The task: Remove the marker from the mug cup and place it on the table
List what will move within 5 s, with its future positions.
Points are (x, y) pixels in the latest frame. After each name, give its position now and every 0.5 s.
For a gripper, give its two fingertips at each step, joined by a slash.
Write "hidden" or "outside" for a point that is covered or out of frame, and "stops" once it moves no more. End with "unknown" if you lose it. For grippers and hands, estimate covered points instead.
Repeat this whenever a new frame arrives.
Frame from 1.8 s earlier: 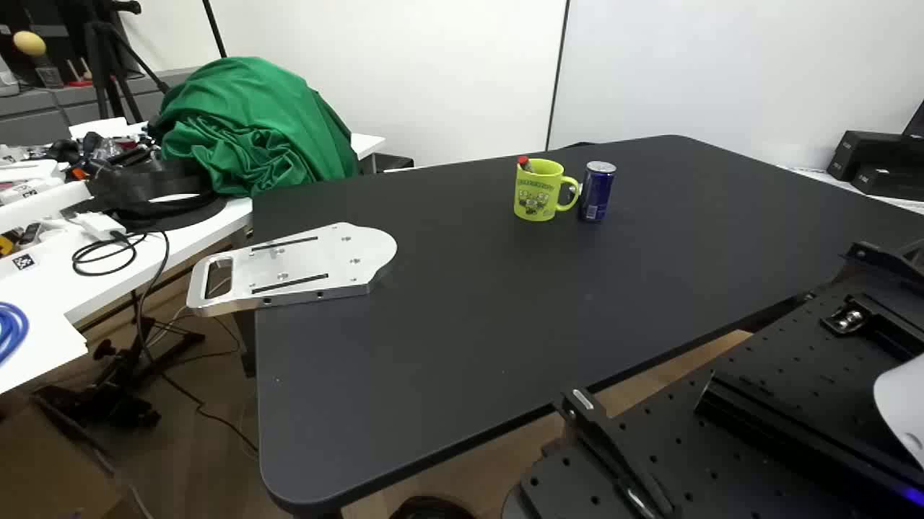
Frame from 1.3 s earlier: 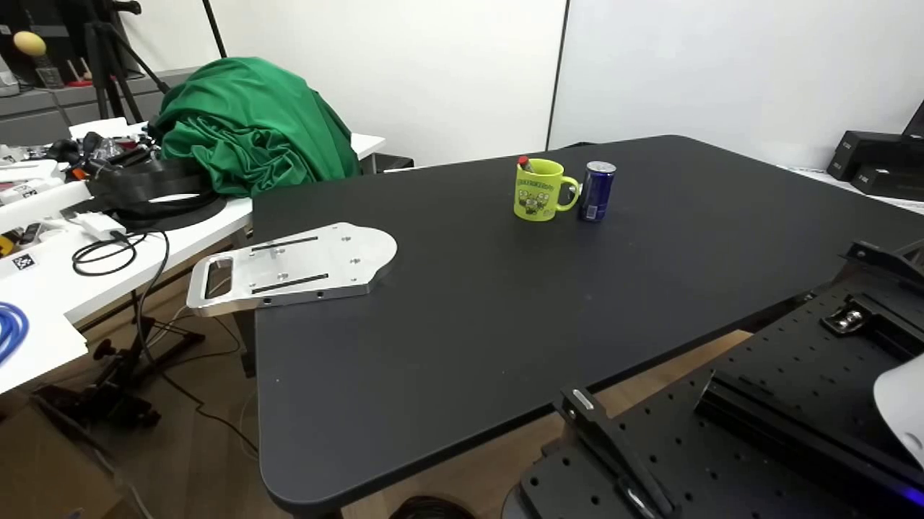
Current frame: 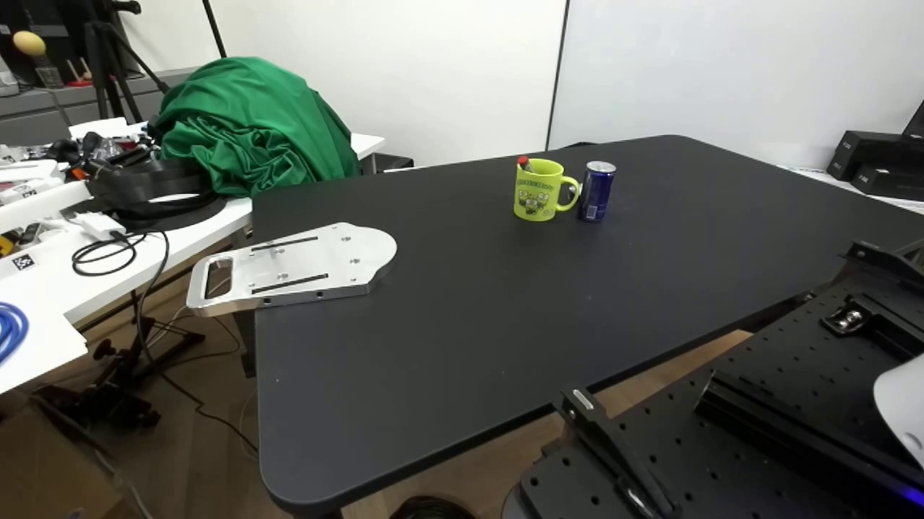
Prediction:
gripper: outside outside (536, 38)/(550, 62) (522, 85)/(532, 116) (505, 104)/(507, 135) (509, 122)/(506, 152) (517, 133)/(512, 162) (524, 138)/(519, 166) (529, 146)/(526, 167) (531, 155)/(530, 161) (534, 155)/(533, 164)

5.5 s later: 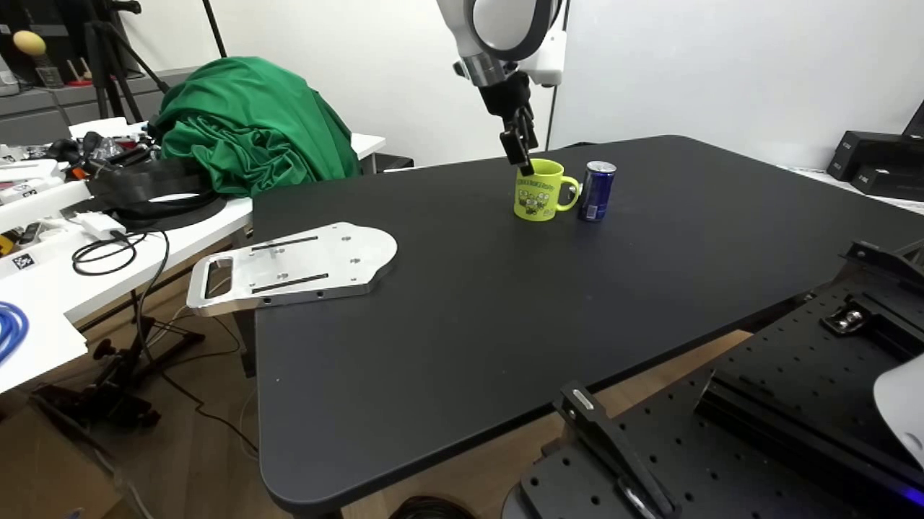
red-capped marker: (537, 186) (537, 186) (539, 184) (538, 179) (535, 143) (551, 83) (594, 66) (653, 96) (693, 141) (713, 190) (725, 219)
gripper: (531, 147)/(527, 172) (528, 154)/(525, 173) (525, 162)/(524, 169) (524, 161)/(523, 168) (521, 128)/(518, 135) (536, 60)/(533, 66) (577, 37)/(574, 43) (641, 72)/(638, 77) (685, 129)/(682, 134) (707, 183)/(704, 188) (692, 184)/(683, 193)

